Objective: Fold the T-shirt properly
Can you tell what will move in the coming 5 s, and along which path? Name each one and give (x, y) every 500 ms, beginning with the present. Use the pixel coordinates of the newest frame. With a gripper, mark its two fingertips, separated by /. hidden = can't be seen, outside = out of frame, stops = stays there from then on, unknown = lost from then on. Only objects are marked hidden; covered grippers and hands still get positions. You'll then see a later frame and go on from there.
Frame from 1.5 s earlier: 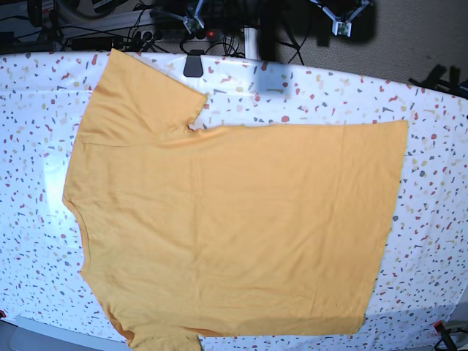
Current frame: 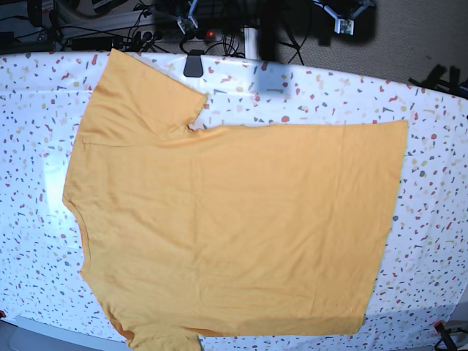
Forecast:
robot's left gripper: (329, 27)/(329, 27) (338, 28)/(322, 26) (344, 7)/(329, 4) outside outside (391, 15)/(371, 10) (390, 31)/(370, 24) (388, 72)/(370, 61) (398, 110)/(386, 95) (396, 132)/(385, 115) (404, 146)/(395, 127)
robot's right gripper: (202, 14)/(201, 14) (207, 5)/(189, 13) outside outside outside outside/(191, 8) (180, 42)/(159, 62) (157, 89)/(136, 108) (130, 91)/(112, 109) (140, 66)/(122, 84) (160, 64)/(140, 82)

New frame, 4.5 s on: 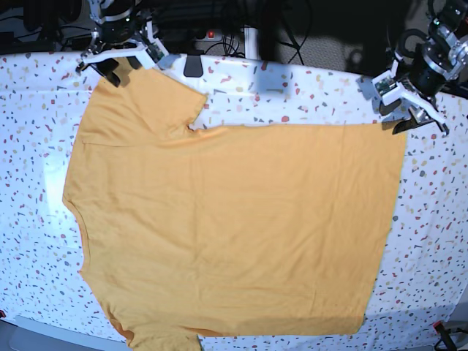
robot's left gripper: (396, 132)/(385, 115) (404, 146)/(395, 127) (410, 133)/(401, 116) (389, 129)/(381, 112) (391, 135)/(385, 119) (388, 135)/(388, 134) (380, 142)/(380, 141) (381, 142)/(381, 141) (385, 141)/(384, 141) stops
robot's right gripper: (140, 66)/(122, 84) (160, 64)/(140, 82) (179, 86)/(154, 104) (179, 86)/(153, 104) (179, 86)/(153, 103) (167, 88)/(143, 105) (170, 57)/(151, 76) (171, 57)/(154, 76) (195, 56)/(177, 77) (176, 67)/(155, 86) (169, 61)/(149, 80)

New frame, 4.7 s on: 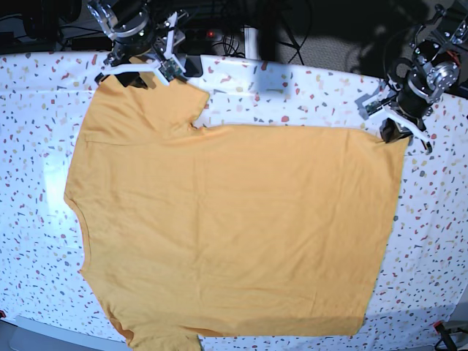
orange T-shirt: (222, 218) (222, 218) (222, 218) (222, 218) (223, 220) (223, 222) (223, 224) (223, 228) (222, 236) (223, 247) (226, 255)
robot's left gripper: (388, 141)/(387, 141) (388, 141)/(387, 141) (387, 140)/(386, 140) (387, 140)/(387, 140) (387, 140)/(386, 140) (386, 145)/(386, 144) (389, 152)/(388, 151) (374, 179)/(374, 178) (383, 199)/(382, 198) (367, 218)/(366, 218) (380, 233)/(379, 233)
robot's right gripper: (175, 67)/(155, 86) (166, 63)/(147, 81) (141, 70)/(121, 87) (143, 72)/(136, 78) (140, 95)/(140, 96) (146, 114)/(145, 114) (151, 122)/(150, 122) (146, 155)/(146, 155) (147, 180)/(146, 181) (134, 208)/(134, 208) (132, 237)/(132, 238)

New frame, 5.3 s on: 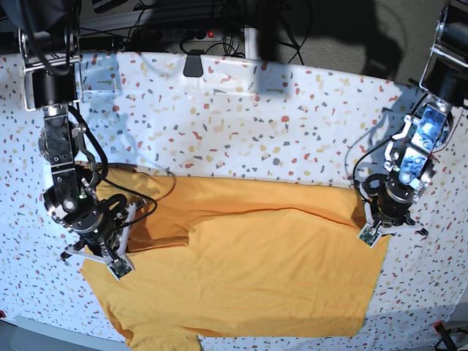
robot's left gripper: (376, 233)/(376, 233) (362, 235)/(362, 235) (363, 245)/(363, 244) (365, 235)/(365, 235) (363, 244)/(363, 244) (373, 246)/(372, 246) (377, 244)/(377, 243) (373, 247)/(373, 247) (381, 270)/(374, 263) (383, 265)/(376, 259) (384, 265)/(376, 259)
robot's right gripper: (130, 252)/(130, 252) (129, 249)/(128, 250) (134, 266)/(134, 266) (132, 282)/(132, 282) (139, 282)/(139, 283) (129, 282)/(128, 282) (116, 282)/(116, 282) (116, 282)/(116, 282) (116, 282)/(116, 282) (115, 283)/(93, 295) (145, 239)/(124, 247)

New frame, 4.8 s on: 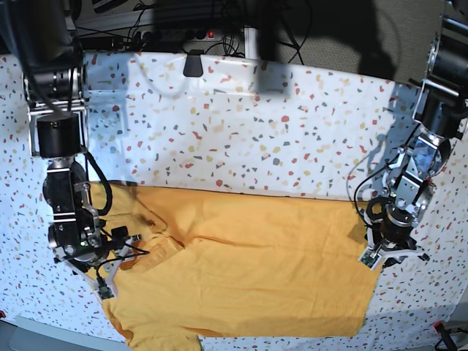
orange T-shirt: (227, 264) (227, 264) (227, 264) (227, 264) (227, 264) (227, 261) (227, 253) (223, 232) (216, 205) (214, 182) (213, 168)
robot's left gripper: (384, 265)/(376, 259) (385, 264)/(377, 258) (389, 259)/(381, 254) (388, 255)/(379, 252) (344, 234)/(334, 232) (349, 228)/(340, 226) (349, 210)/(340, 208) (347, 184)/(338, 181) (344, 144)/(334, 140) (341, 111)/(331, 106) (341, 98)/(331, 94)
robot's right gripper: (129, 260)/(106, 267) (152, 253)/(134, 258) (164, 298)/(145, 301) (155, 251)/(137, 255) (140, 227)/(123, 230) (140, 216)/(123, 220) (142, 205)/(125, 210) (131, 170)/(113, 176) (110, 134)/(91, 140) (115, 107)/(96, 115) (116, 94)/(97, 102)

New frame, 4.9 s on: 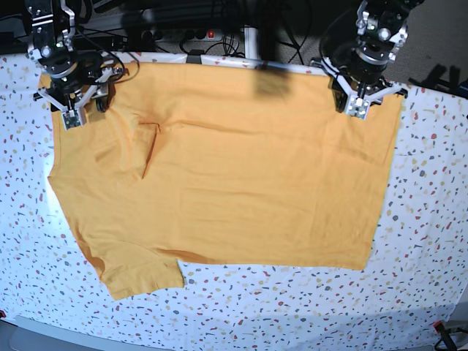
robot's left gripper: (341, 100)/(331, 95) (341, 95)/(330, 91) (365, 123)/(354, 119) (371, 166)/(359, 162) (375, 249)/(362, 246) (383, 298)/(372, 295) (386, 266)/(377, 268) (376, 250)/(365, 252) (369, 247)/(358, 248) (374, 239)/(363, 240) (348, 248)/(340, 250)
robot's right gripper: (116, 94)/(97, 102) (116, 93)/(98, 101) (111, 97)/(91, 106) (78, 137)/(56, 144) (69, 197)/(45, 199) (83, 212)/(59, 211) (88, 206)/(64, 206) (90, 202)/(67, 202) (104, 197)/(80, 197) stops

